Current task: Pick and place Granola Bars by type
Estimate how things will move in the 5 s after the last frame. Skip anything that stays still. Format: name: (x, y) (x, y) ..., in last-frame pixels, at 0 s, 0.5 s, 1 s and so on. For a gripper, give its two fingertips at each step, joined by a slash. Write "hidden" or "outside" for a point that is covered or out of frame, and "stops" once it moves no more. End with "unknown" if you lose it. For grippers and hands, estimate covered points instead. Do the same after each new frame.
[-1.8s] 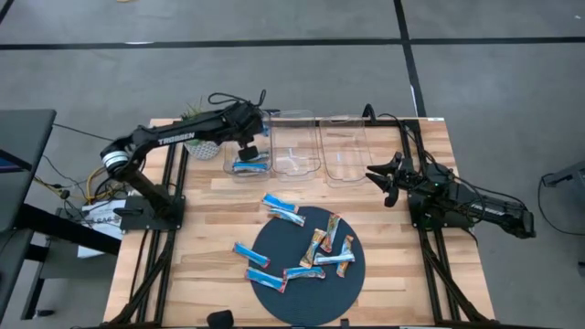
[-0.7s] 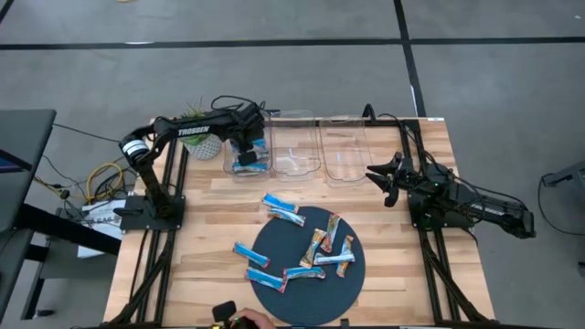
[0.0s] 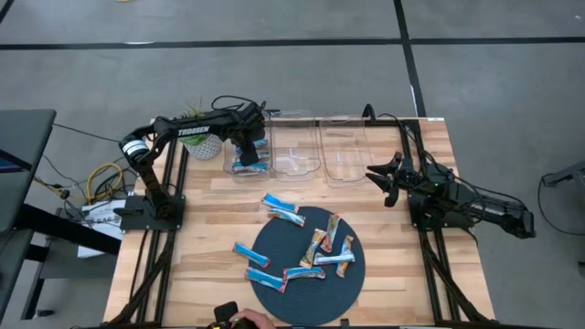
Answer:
robot's left gripper: (250, 143)/(252, 149) (252, 140)/(254, 146) (252, 128)/(255, 134) (245, 126)/(248, 132) (250, 147)/(251, 154) (249, 201)/(246, 208) (242, 223)/(237, 230) (246, 237)/(241, 243) (248, 246)/(244, 253) stops

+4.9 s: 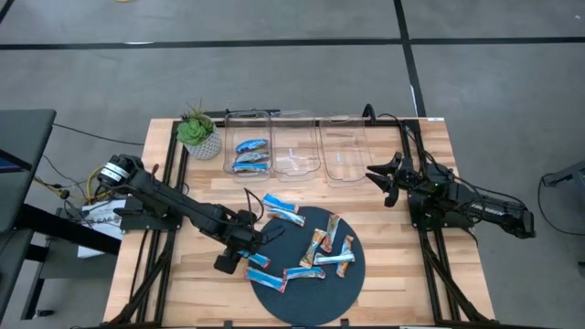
blue granola bar: (251, 255) (251, 255) (251, 255) (252, 255) (255, 255) (262, 254) (269, 253) (278, 231) (288, 209) (294, 184) (287, 143)
robot's left gripper: (249, 243)/(243, 255) (254, 246)/(249, 259) (255, 250)/(250, 262) (255, 249)/(250, 261) (253, 252)/(252, 257) (255, 256)/(254, 258) (270, 252)/(269, 255) (292, 239)/(291, 242) (298, 223)/(297, 226) (301, 178)/(301, 180) (290, 136)/(291, 138)

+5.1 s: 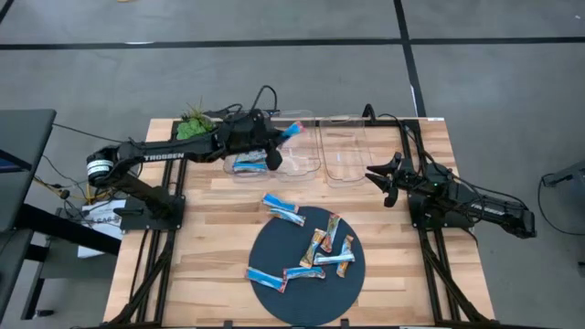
blue granola bar: (286, 135) (290, 139) (295, 142) (298, 145) (295, 148) (296, 156) (296, 164) (295, 166) stops
robot's left gripper: (289, 133)/(290, 135) (287, 136)/(288, 138) (297, 142)/(297, 144) (299, 145)/(300, 147) (296, 149)/(296, 152) (295, 158)/(295, 160) (297, 163)/(297, 165) (296, 165)/(296, 167) (295, 163)/(296, 169) (305, 144)/(306, 150) (322, 139)/(323, 145)

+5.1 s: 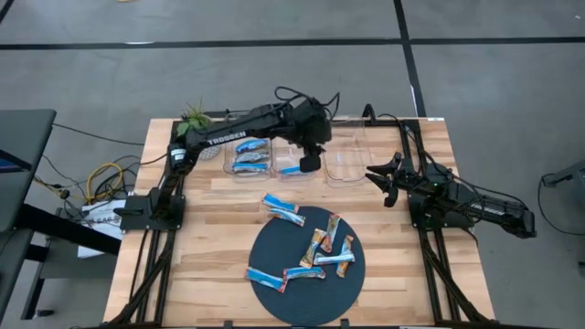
robot's left gripper: (324, 142)/(324, 149) (323, 177)/(321, 184) (308, 232)/(305, 239) (288, 259)/(285, 267) (275, 264)/(271, 276) (263, 279)/(258, 293) (267, 273)/(263, 287) (266, 274)/(263, 288) (266, 277)/(264, 284) (264, 282)/(263, 284) (279, 280)/(279, 282)

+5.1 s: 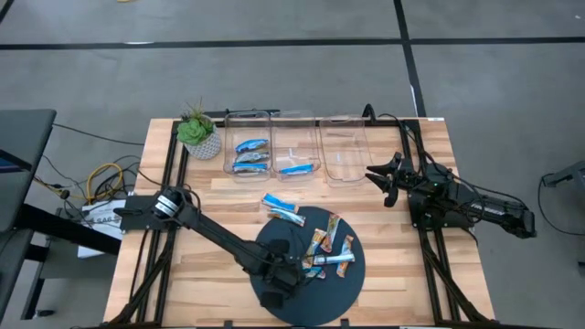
blue granola bar: hidden (318, 225) (320, 218) (321, 211) (315, 190) (308, 167) (301, 143) (299, 144) (297, 151) (296, 158) (297, 159)
robot's left gripper: (284, 276)/(283, 278) (313, 245)/(313, 247) (324, 215)/(324, 217) (323, 209)/(322, 211) (319, 179)/(319, 181) (307, 143)/(307, 144) (301, 136)/(302, 137) (297, 142)/(298, 143) (296, 152)/(296, 154) stops

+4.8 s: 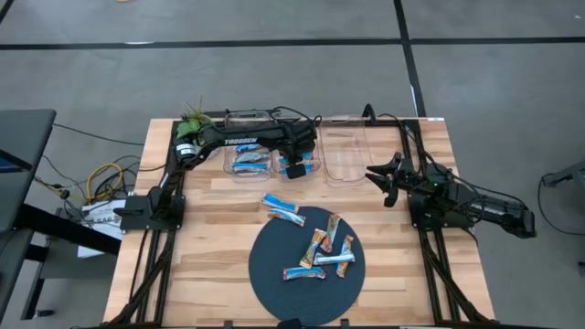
robot's left gripper: (298, 156)/(298, 157) (297, 154)/(298, 159) (303, 143)/(304, 147) (315, 146)/(316, 152) (316, 167)/(315, 172) (300, 191)/(298, 196) (306, 213)/(303, 218) (302, 242)/(301, 248) (298, 262)/(298, 268) (300, 276)/(300, 283) (300, 271)/(301, 283)

